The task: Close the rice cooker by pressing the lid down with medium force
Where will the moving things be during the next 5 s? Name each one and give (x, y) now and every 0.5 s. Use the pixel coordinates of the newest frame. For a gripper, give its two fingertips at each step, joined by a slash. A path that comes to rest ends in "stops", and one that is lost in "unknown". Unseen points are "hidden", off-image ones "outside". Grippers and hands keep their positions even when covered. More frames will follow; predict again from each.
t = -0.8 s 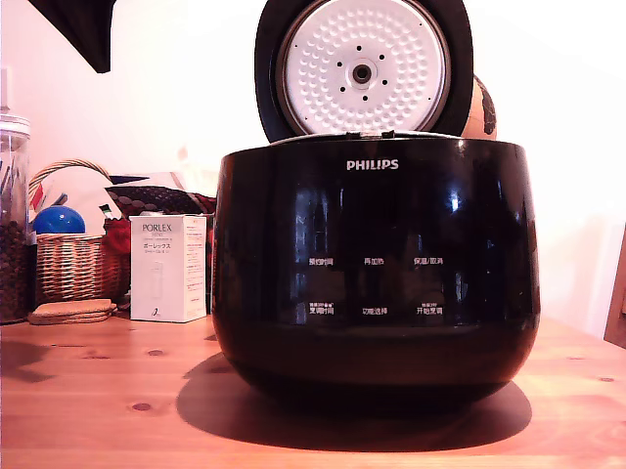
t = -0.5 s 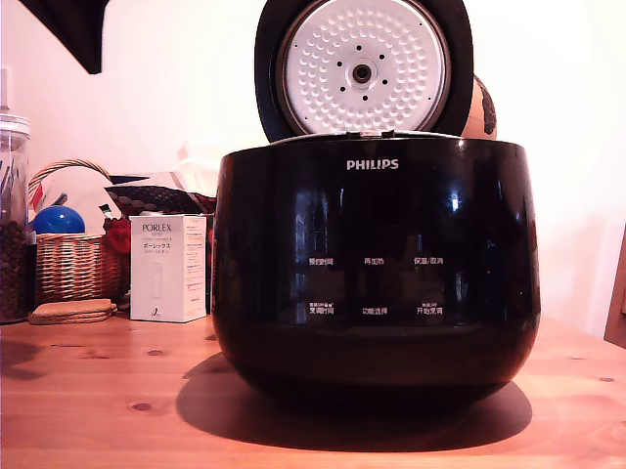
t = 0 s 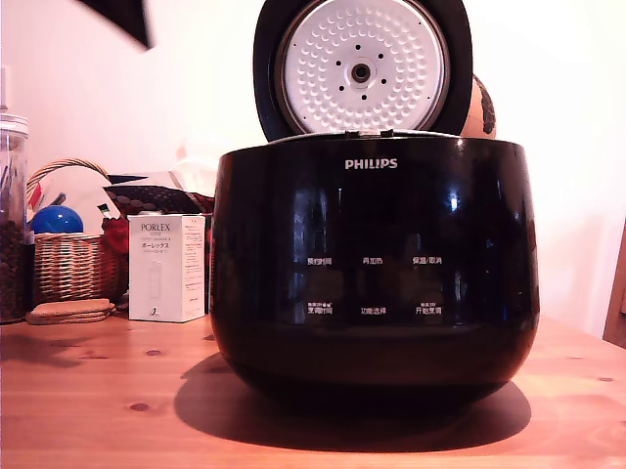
black rice cooker lid: (363, 63) (363, 63) (364, 62) (366, 61) (367, 60) (367, 59) (368, 62) (369, 64) (371, 71) (373, 79) (375, 89)
black robot gripper: (147, 49)/(153, 47) (211, 4)/(217, 3) (251, 10)/(257, 9) (291, 16)/(297, 15) (324, 19)/(330, 17) (331, 9)/(337, 7) (334, 15)/(340, 13) (337, 21)/(343, 20) (346, 29)/(352, 27) (355, 39)/(361, 37) (363, 53)/(369, 51)

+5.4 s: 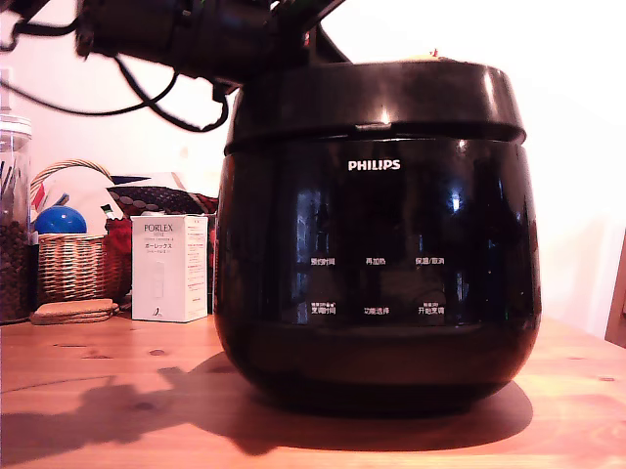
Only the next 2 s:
black robot gripper: (366, 76)/(372, 74) (369, 82)/(375, 80) (379, 84)/(385, 82) (373, 88)/(379, 86) (342, 84)/(348, 82)

